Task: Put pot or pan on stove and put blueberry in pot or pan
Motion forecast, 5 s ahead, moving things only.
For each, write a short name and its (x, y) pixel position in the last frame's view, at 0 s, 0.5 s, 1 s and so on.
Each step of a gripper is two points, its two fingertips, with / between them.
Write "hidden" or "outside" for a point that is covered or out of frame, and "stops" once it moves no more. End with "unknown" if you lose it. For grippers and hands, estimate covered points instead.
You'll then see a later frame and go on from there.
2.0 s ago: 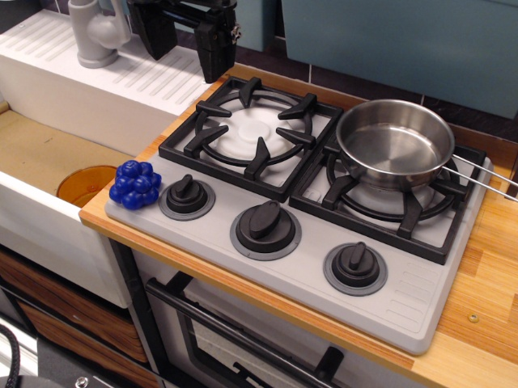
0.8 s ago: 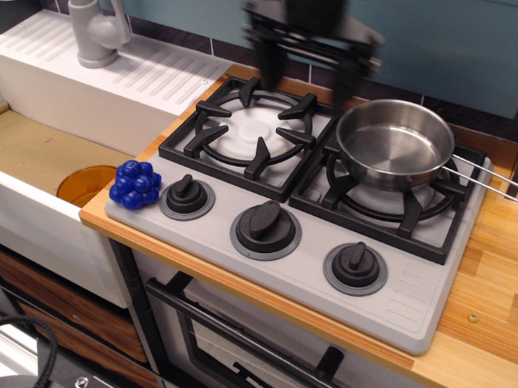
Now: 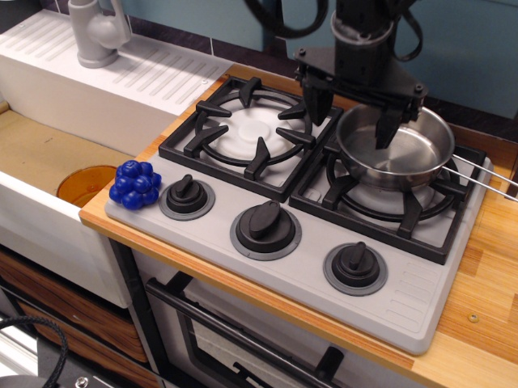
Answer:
steel pot with wire handle: (397, 146) (396, 147) (391, 151) (390, 152) (392, 150) (377, 143) (295, 112) (256, 101) (246, 95) (251, 101) (253, 115)
black robot gripper: (317, 124)/(381, 148) (312, 147)/(369, 167) (316, 156)/(348, 168) (320, 152)/(340, 159) (325, 138)/(341, 145) (315, 123)/(326, 129) (241, 102)/(249, 108) (213, 87)/(222, 93) (207, 80)/(216, 86) (212, 79)/(226, 88) (208, 74)/(235, 91)

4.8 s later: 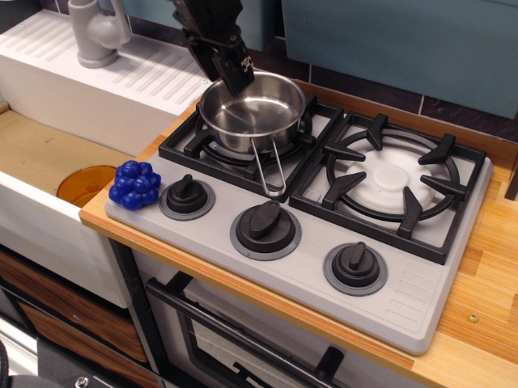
blue toy blueberry cluster: (135, 185) (135, 185) (135, 185) (135, 185) (135, 185) (135, 185) (135, 185) (135, 185) (134, 186) (130, 187) (123, 182)
black robot gripper: (211, 79)/(237, 94) (203, 67)/(233, 86) (196, 55)/(228, 78) (173, 57)/(210, 85) (141, 70)/(182, 102) (112, 87)/(158, 122) (96, 127)/(146, 156) (96, 152)/(148, 179) (104, 167)/(155, 191) (109, 178)/(157, 201) (105, 172)/(151, 194)

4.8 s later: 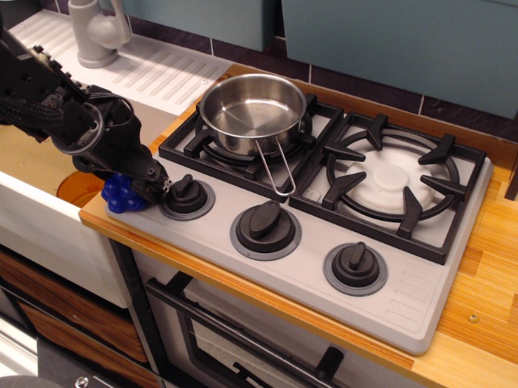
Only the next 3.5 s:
blue toy blueberry cluster: (125, 190) (119, 170) (124, 138) (156, 92) (217, 78) (256, 94) (275, 109) (273, 113)
black robot gripper: (108, 180)/(151, 202) (102, 161)/(149, 182) (107, 130)/(157, 151) (137, 87)/(189, 106) (196, 77)/(247, 90) (220, 81)/(272, 93) (215, 76)/(268, 88) (189, 61)/(243, 76)

